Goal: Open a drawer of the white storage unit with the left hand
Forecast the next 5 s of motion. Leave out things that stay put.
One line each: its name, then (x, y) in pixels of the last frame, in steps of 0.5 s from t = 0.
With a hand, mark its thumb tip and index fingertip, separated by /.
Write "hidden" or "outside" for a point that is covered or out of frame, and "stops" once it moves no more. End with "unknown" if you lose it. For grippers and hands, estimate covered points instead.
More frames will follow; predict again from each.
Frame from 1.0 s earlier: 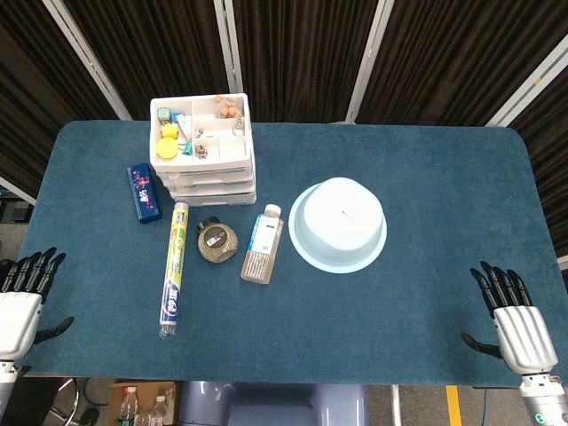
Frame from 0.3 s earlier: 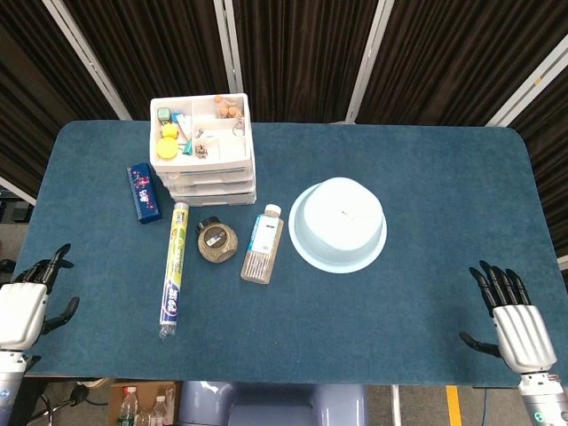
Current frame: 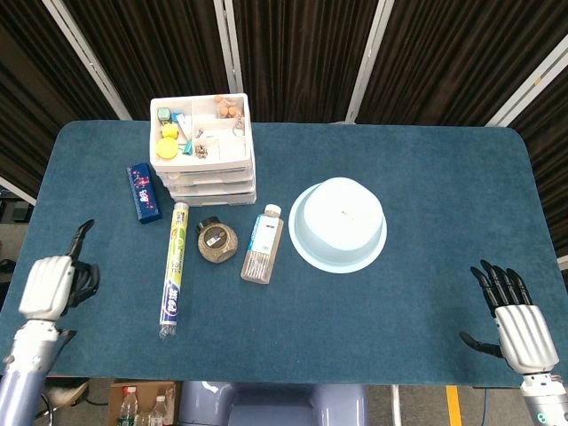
white storage unit with drawers: (204, 149) (204, 149) (204, 149) (204, 149) (207, 150) (211, 152) (210, 153) (210, 153) (210, 153) (211, 153) (215, 159)
roll of plastic wrap: (174, 270) (174, 270) (174, 270) (174, 270) (173, 273) (174, 278) (175, 279) (175, 280) (175, 280) (175, 280) (174, 296)
left robot hand: (95, 267)/(92, 221) (189, 228)/(186, 191) (218, 218)/(214, 185) (224, 209)/(219, 178) (230, 206)/(227, 179) (228, 211)/(233, 192) (215, 216)/(227, 199) (204, 206)/(216, 183) (194, 198)/(205, 179) (197, 205)/(207, 190) (213, 228)/(225, 214)

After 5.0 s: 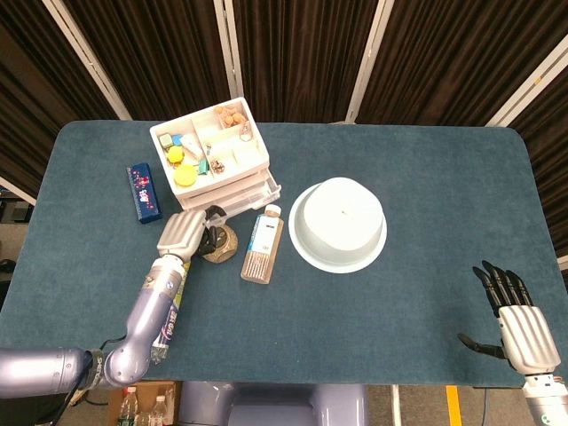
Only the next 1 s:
left robot hand: (213, 228)/(225, 214) (217, 239)/(230, 222) (189, 268)/(193, 202)

